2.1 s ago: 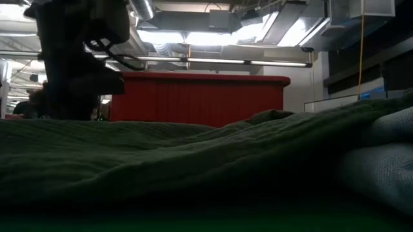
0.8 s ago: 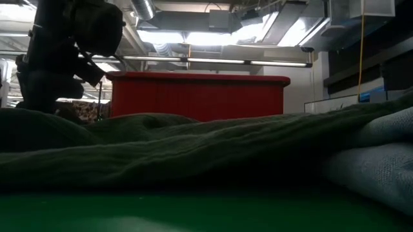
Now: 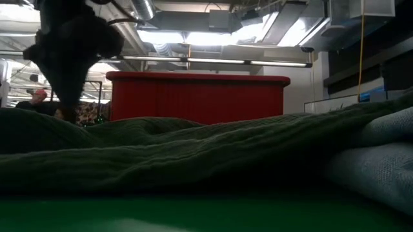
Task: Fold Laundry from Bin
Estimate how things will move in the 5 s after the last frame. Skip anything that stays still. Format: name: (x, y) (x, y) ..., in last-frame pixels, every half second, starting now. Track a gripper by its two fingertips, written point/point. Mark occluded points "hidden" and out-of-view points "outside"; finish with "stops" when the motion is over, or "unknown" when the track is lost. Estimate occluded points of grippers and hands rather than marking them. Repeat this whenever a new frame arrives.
left gripper: (67, 115)/(72, 115) (37, 138)/(48, 138) (34, 143)/(43, 143) (31, 148)/(37, 148) outside outside outside outside (28, 143)/(39, 143) (23, 142)/(30, 142) (7, 113)/(10, 114)

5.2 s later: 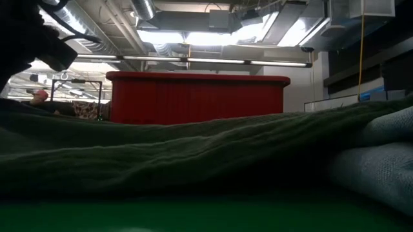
dark green garment: (187, 150) (187, 151) (187, 151) (187, 151) (187, 151) (187, 151) (187, 151) (187, 151) (187, 139) (189, 115) (192, 95)
left gripper: (0, 99)/(1, 100) (0, 106)/(2, 106) (0, 108)/(2, 108) outside outside outside outside outside outside outside outside

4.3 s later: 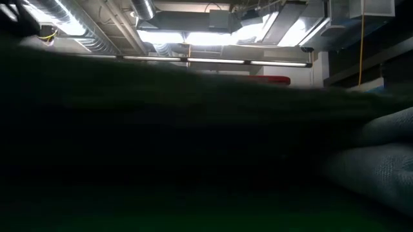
dark green garment: (187, 122) (191, 103) (192, 93) (185, 117) (192, 125) (197, 131) (202, 135) (206, 139) stops
left gripper: outside outside outside (71, 74)/(78, 73) (79, 96)/(85, 95) (85, 113)/(90, 113) (89, 115)/(95, 115) (93, 116)/(98, 116) (95, 110)/(100, 110) (97, 105)/(102, 105) (82, 118)/(91, 116)
right gripper: outside outside outside (395, 77)/(401, 77) (374, 91)/(380, 91) (357, 102)/(364, 102) (355, 97)/(370, 100) (356, 93)/(377, 97) (371, 95)/(391, 98) (386, 97)/(405, 98) outside

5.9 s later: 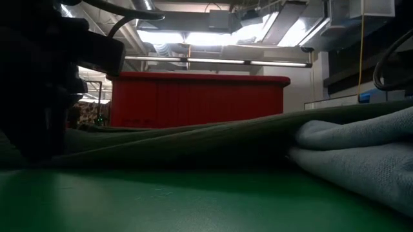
dark green garment: (206, 142) (202, 143) (200, 143) (200, 143) (200, 143) (194, 144) (179, 145) (168, 146) (164, 148) (160, 149) (158, 150)
left gripper: (32, 162)/(56, 158) (83, 124)/(94, 122) (129, 106)/(134, 107) (148, 121)/(154, 121) (132, 134)/(139, 134) (106, 135)/(113, 135) (64, 127)/(69, 128) (35, 122)/(40, 124) (22, 122)/(27, 124) (8, 122)/(14, 124) (5, 125)/(15, 127)
right gripper: outside outside outside (386, 88)/(405, 90) (366, 85)/(385, 91) (338, 108)/(354, 111) (316, 128)/(328, 129) (296, 122)/(308, 121) (274, 106)/(290, 101) (252, 89)/(272, 82) outside

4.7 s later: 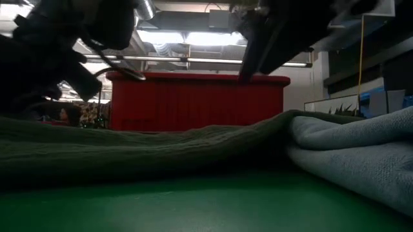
left gripper: (3, 122)/(9, 124) (6, 126)/(19, 129) (0, 110)/(3, 113) outside outside outside outside (0, 126)/(3, 129) (0, 127)/(3, 129) outside outside
right gripper: (243, 82)/(265, 74) outside (248, 79)/(308, 82) (248, 72)/(320, 69) (247, 68)/(323, 62) (246, 65)/(322, 58) (245, 61)/(320, 52) outside outside outside (0, 121)/(12, 119)

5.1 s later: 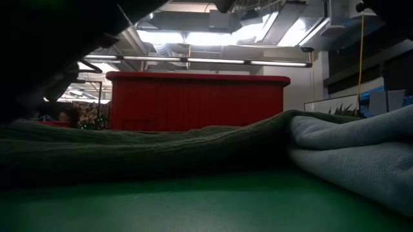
dark green garment: (158, 150) (157, 151) (155, 151) (139, 137) (123, 115) (119, 102) (139, 92) (183, 91) (230, 101) (251, 111) (253, 115)
left gripper: outside outside outside outside outside outside outside (128, 63)/(132, 64) (182, 81)/(187, 83) (209, 97)/(215, 99) (208, 102)/(219, 103)
right gripper: (0, 121)/(12, 119) (0, 121)/(9, 120) (0, 121)/(6, 121) outside outside outside outside outside (275, 62)/(282, 64) (307, 102)/(314, 104) (313, 107)/(322, 109)

